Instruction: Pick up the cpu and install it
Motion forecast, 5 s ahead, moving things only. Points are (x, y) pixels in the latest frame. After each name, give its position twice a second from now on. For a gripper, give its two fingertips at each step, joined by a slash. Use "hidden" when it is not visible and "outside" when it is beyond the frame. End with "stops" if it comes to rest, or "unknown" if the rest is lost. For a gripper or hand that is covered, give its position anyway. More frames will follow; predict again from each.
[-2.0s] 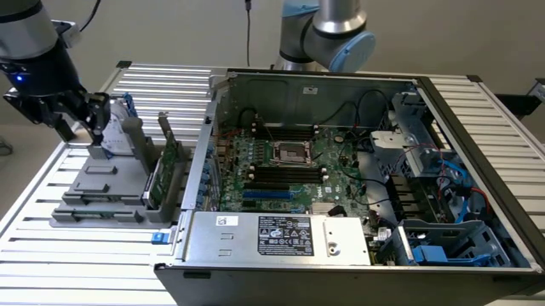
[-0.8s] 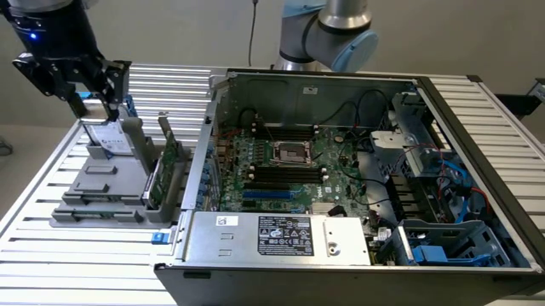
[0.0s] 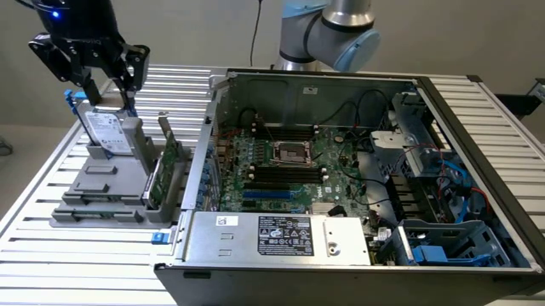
silver square CPU: (110, 101) (123, 100) (136, 98) (149, 97) (163, 95) (176, 94) (191, 92) (205, 91) (220, 90) (235, 90) (251, 91)
gripper: (128, 106)/(98, 103) (139, 104)/(109, 100) (152, 102)/(121, 98) (165, 101)/(135, 97) (179, 100)/(148, 96) (192, 99)/(162, 94) (206, 98)/(175, 92) (220, 96)/(189, 91) (234, 95)/(204, 90) (249, 96)/(219, 90) (264, 96)/(235, 90)

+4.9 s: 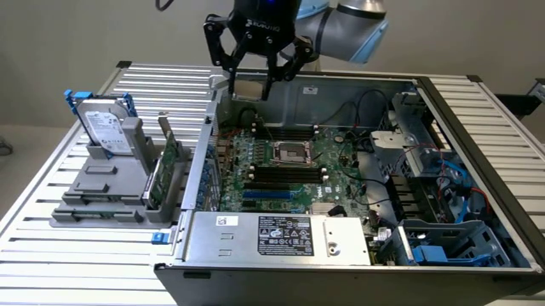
silver square CPU: (248, 91) (262, 91) (272, 91) (279, 90) (285, 89) (291, 87) (296, 85) (300, 83) (303, 82) stops
gripper: (261, 96)/(232, 90) (276, 96)/(247, 90) (286, 97)/(258, 92) (292, 96)/(265, 91) (297, 93)/(271, 88) (303, 92)/(277, 87) (308, 91)/(283, 86) (312, 88)/(288, 83) (314, 86)/(290, 81) (315, 85)/(291, 81) (317, 87)/(294, 84)

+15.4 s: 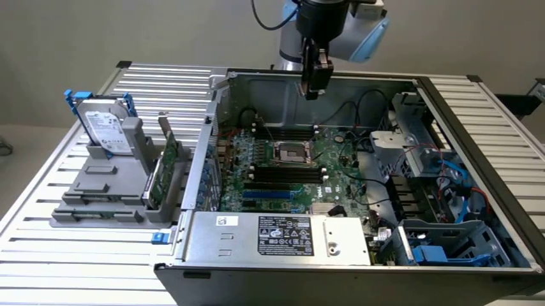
silver square CPU: (310, 87) (310, 87) (309, 90) (307, 95) (305, 100) (303, 106) (301, 111) (299, 116) (299, 121) (298, 126) (298, 131)
gripper: (311, 97)/(307, 81) (311, 97)/(308, 81) (306, 97)/(304, 82) (304, 102)/(302, 86) (303, 109)/(301, 93) (302, 115)/(300, 99) (300, 121)/(298, 104) (298, 125)/(297, 109) (298, 129)/(296, 113) (297, 134)/(296, 117) (296, 139)/(295, 122)

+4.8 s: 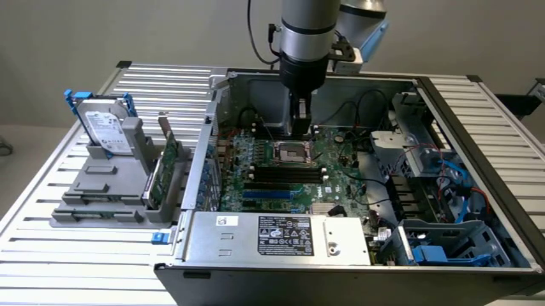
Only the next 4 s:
silver square CPU: (298, 129) (297, 133) (296, 138) (295, 141) (295, 143) (295, 146) (295, 148) stops
gripper: (297, 137)/(296, 120) (296, 141)/(295, 124) (296, 145)/(294, 128) (295, 148)/(294, 131) (294, 150)/(293, 133) (294, 152)/(293, 136) stops

